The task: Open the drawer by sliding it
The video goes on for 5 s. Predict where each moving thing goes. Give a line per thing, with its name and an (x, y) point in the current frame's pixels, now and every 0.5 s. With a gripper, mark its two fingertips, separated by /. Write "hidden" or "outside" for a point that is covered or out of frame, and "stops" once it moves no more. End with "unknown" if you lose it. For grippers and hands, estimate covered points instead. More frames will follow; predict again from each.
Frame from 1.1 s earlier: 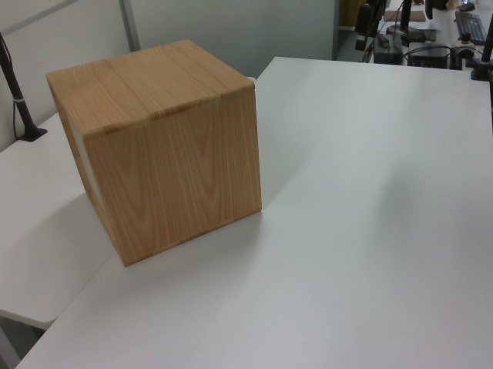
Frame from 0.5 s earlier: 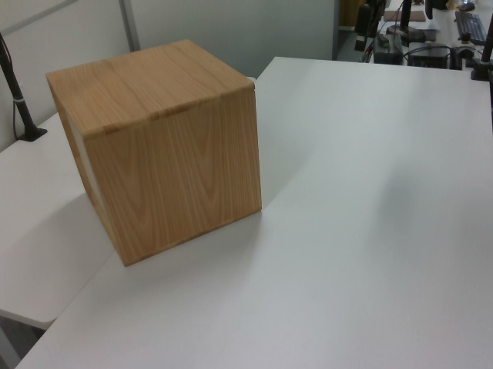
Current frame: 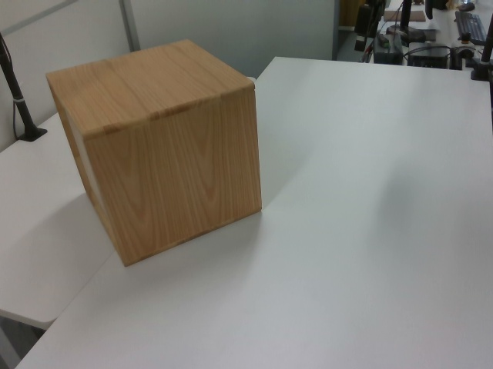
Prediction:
gripper: (370, 38)/(359, 51) (370, 39)/(359, 51) (337, 46)/(329, 56) (306, 52)/(288, 40) (280, 65)/(260, 52) (258, 75)/(244, 65) (246, 92)/(231, 81) (244, 80)/(230, 69) (239, 79)/(225, 68) (231, 84)/(226, 81) (230, 84)/(226, 81)

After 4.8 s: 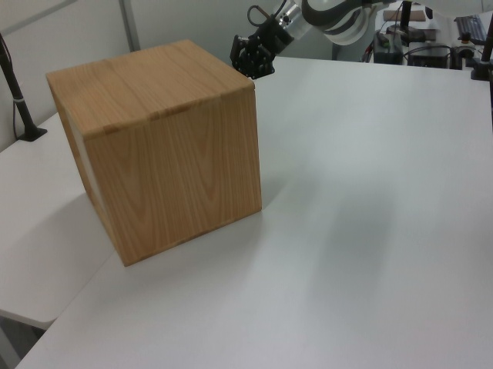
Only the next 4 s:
wooden drawer: hidden hidden (196, 103) (219, 96) (245, 88) (267, 82) (275, 82) stops
gripper: (230, 84)/(226, 81) (232, 83)/(228, 80) (246, 79)/(242, 76) (268, 72)/(265, 70) (288, 66)/(284, 64) (313, 58)/(310, 57) (322, 45)/(316, 42) (343, 26)/(326, 21) (381, 25)/(358, 33)

